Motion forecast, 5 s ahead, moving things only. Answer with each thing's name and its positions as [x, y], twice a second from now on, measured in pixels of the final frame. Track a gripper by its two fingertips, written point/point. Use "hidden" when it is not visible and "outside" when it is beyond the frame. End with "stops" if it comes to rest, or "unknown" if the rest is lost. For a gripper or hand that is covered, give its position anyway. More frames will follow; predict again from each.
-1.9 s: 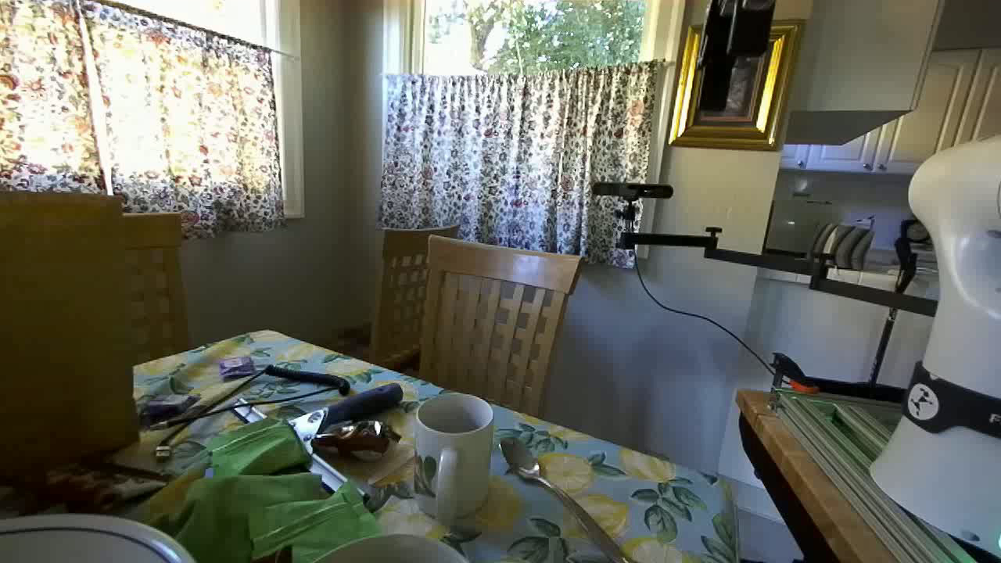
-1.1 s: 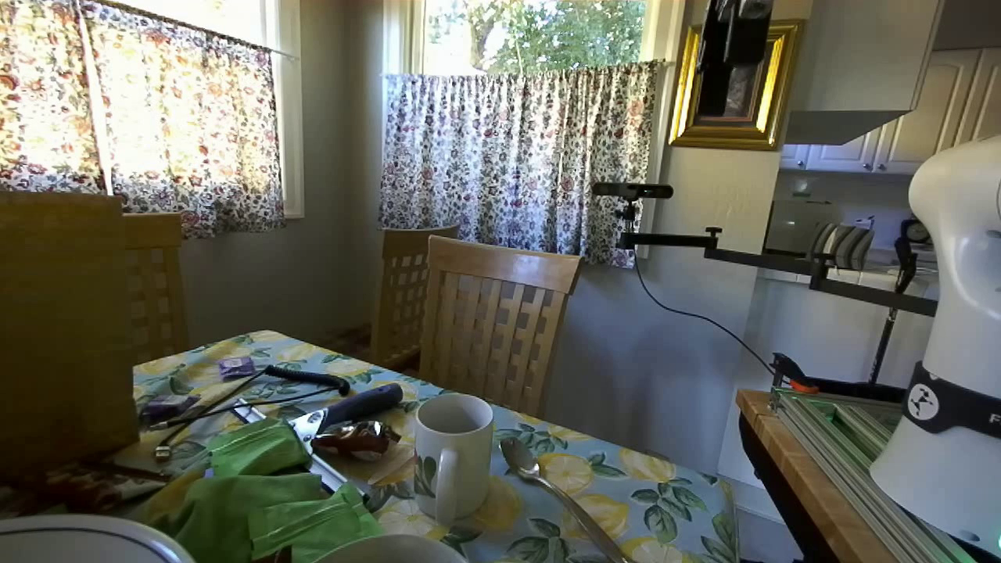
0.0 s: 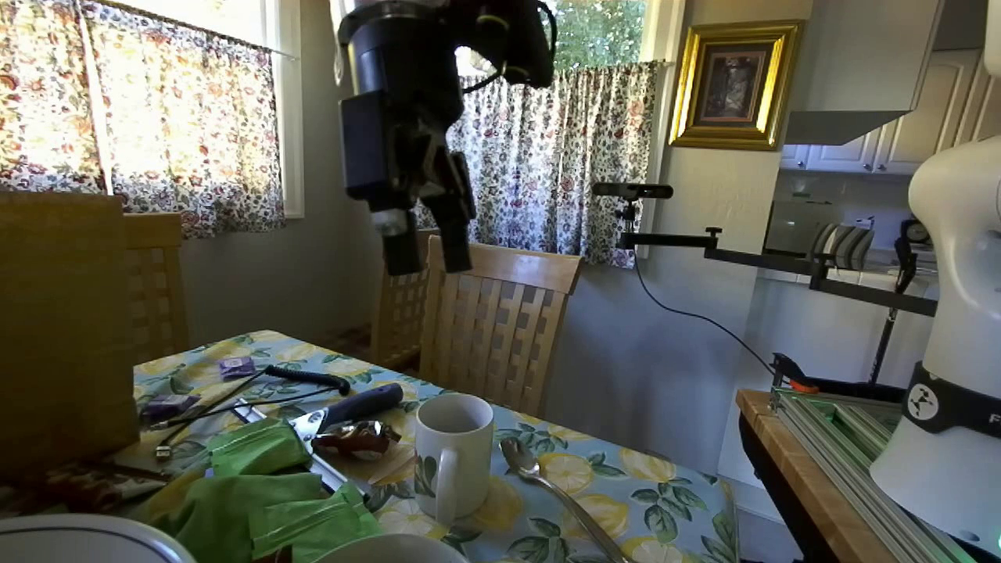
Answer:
gripper: [462, 268]/[415, 271] [396, 315]/[335, 337] [387, 361]/[335, 403] [377, 370]/[328, 417] [383, 383]/[342, 437] [416, 401]/[386, 459] [435, 404]/[417, 457] [431, 416]/[424, 468] [431, 418]/[424, 471] [437, 437]/[432, 495] [419, 460]/[410, 524]

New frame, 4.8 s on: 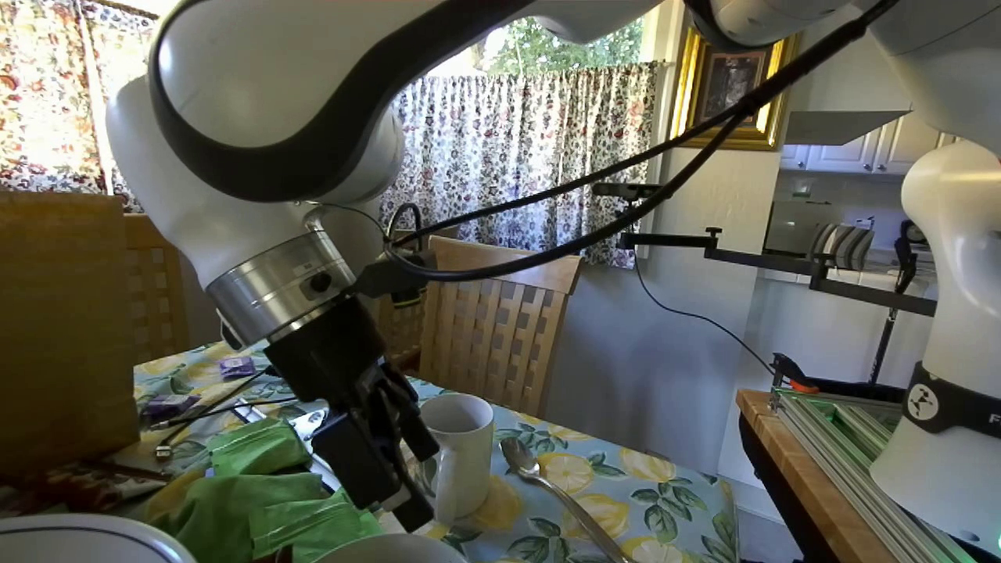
gripper: [429, 453]/[423, 515] [415, 463]/[405, 528] [426, 481]/[419, 550] [436, 496]/[432, 561] [439, 499]/[435, 558] [457, 489]/[457, 548] [464, 466]/[467, 530] [461, 457]/[462, 516] [466, 464]/[470, 518] [469, 462]/[477, 514] [477, 464]/[489, 512]

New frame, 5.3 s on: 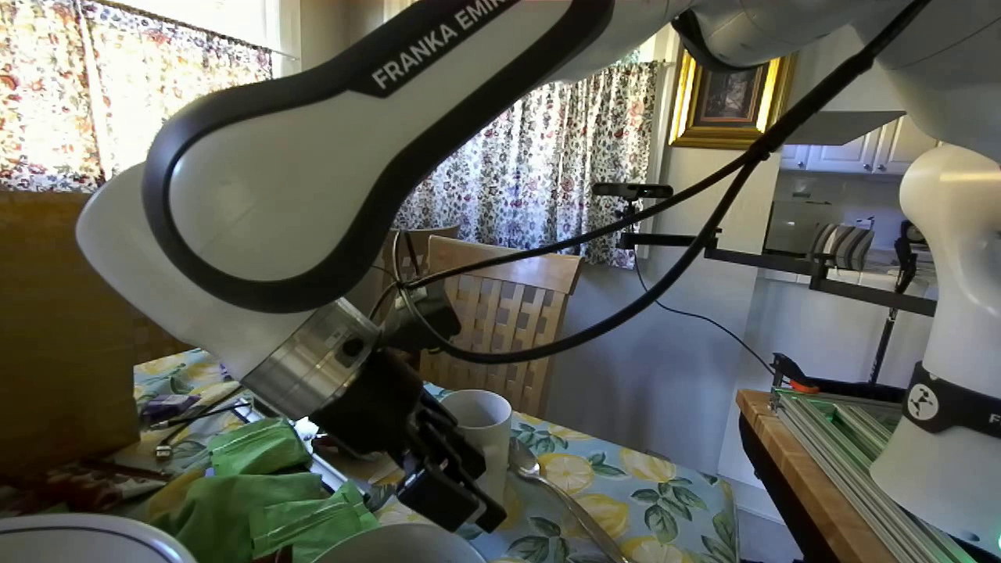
white ceramic mug: [472, 450] [475, 448] [479, 443] [478, 442] [476, 439] [463, 423] [423, 362] [390, 342] [333, 358] [292, 401] [301, 407]
gripper: [480, 468]/[494, 515] [486, 473]/[502, 512] [492, 466]/[515, 502] [498, 469]/[513, 487] [503, 477]/[508, 483] [490, 465]/[494, 470] [448, 391]/[452, 396] [421, 356]/[424, 360] [307, 382]/[301, 387] [220, 466]/[206, 476] [299, 413]/[293, 419]

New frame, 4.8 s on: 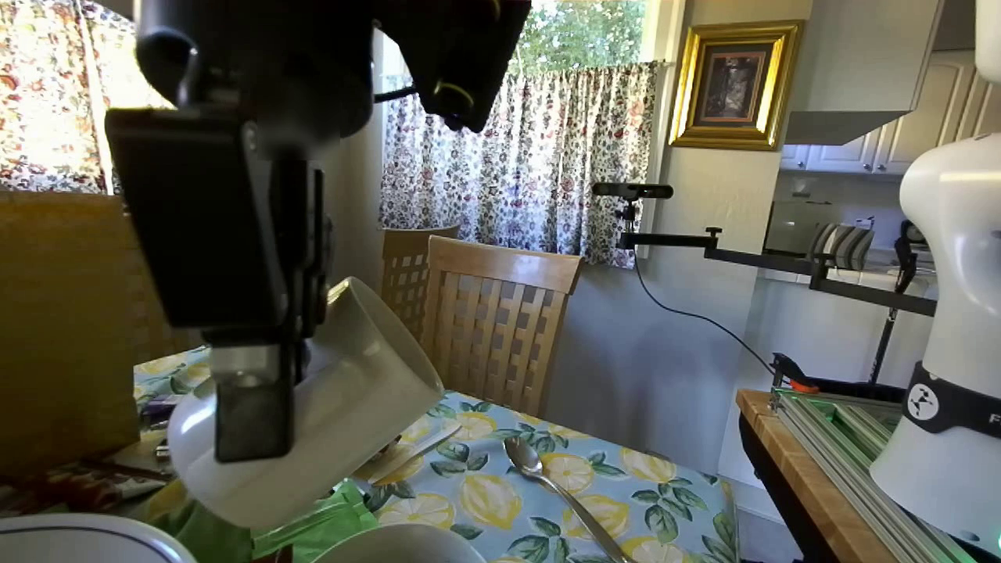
white ceramic mug: [303, 402] [297, 415] [291, 428] [285, 443] [277, 468] [269, 492] [238, 490] [216, 484] [251, 480] [285, 470] [298, 466]
gripper: [267, 441]/[258, 449] [335, 396]/[332, 401] [299, 423]/[296, 428] [270, 467]/[267, 474] [268, 495]/[264, 504] [268, 539]/[265, 551] [221, 537]/[216, 548] [200, 515]/[195, 524] [235, 508]/[232, 516] [297, 483]/[297, 489] [294, 478]/[294, 484]

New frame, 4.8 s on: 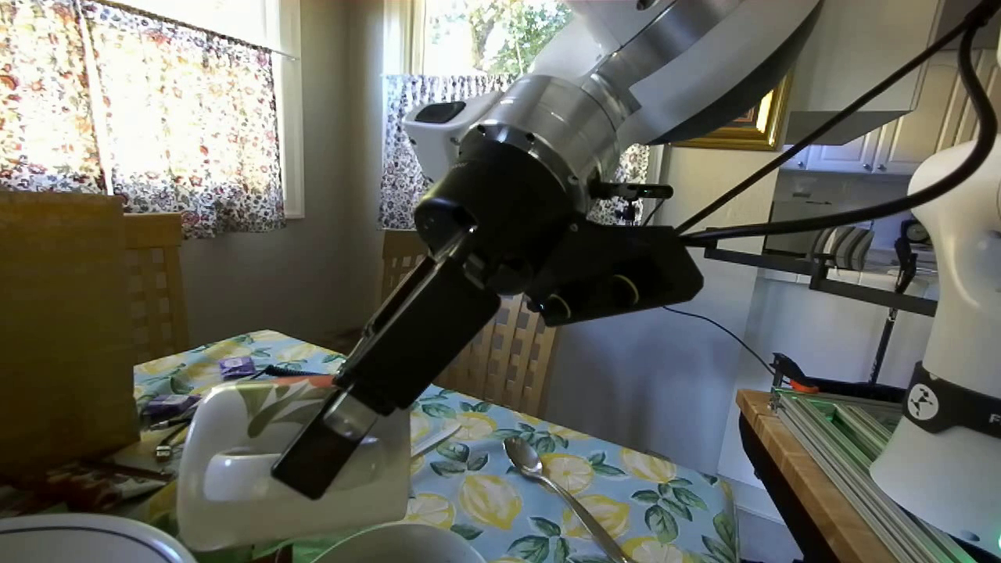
white ceramic mug: [296, 461] [300, 472] [306, 471] [298, 448] [308, 434] [332, 430] [340, 429] [367, 456] [363, 444] [360, 438] [363, 457]
gripper: [298, 479]/[298, 485] [289, 488]/[290, 493] [329, 499]/[332, 505] [306, 456]/[308, 459] [324, 434]/[328, 435] [367, 436]/[373, 437] [361, 427]/[367, 428] [399, 467]/[407, 469] [395, 456]/[401, 458] [376, 427]/[380, 427] [381, 468]/[387, 470]

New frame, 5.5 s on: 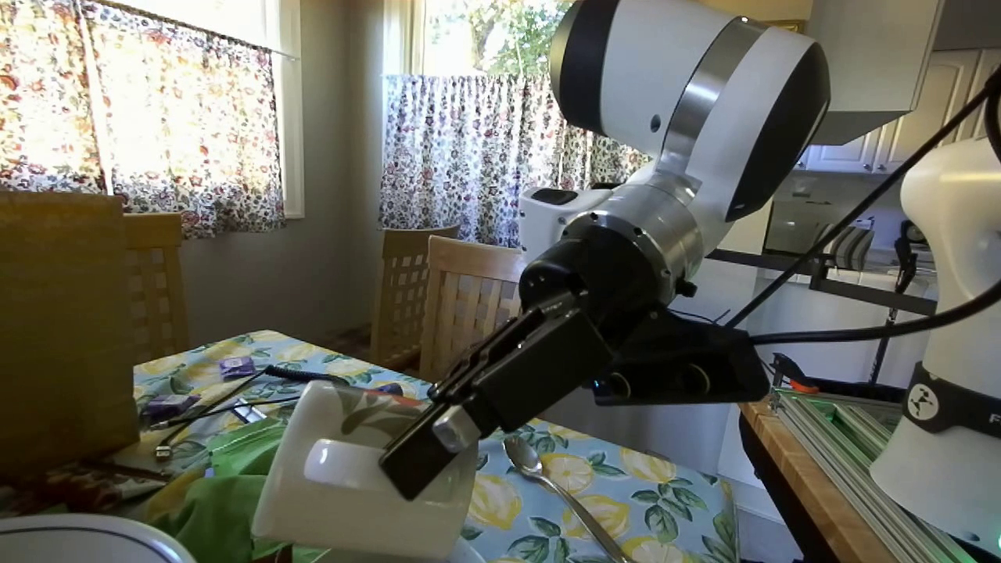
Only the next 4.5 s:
white ceramic mug: [369, 471] [343, 461] [322, 427] [334, 404] [350, 413] [361, 435] [368, 421] stops
gripper: [391, 485]/[397, 488] [368, 468]/[374, 470] [344, 419]/[349, 417] [362, 392]/[368, 390] [376, 405]/[382, 404] [392, 428]/[399, 426] [398, 407]/[403, 405] [400, 418]/[407, 417] [398, 427]/[404, 428] [396, 425]/[402, 425]

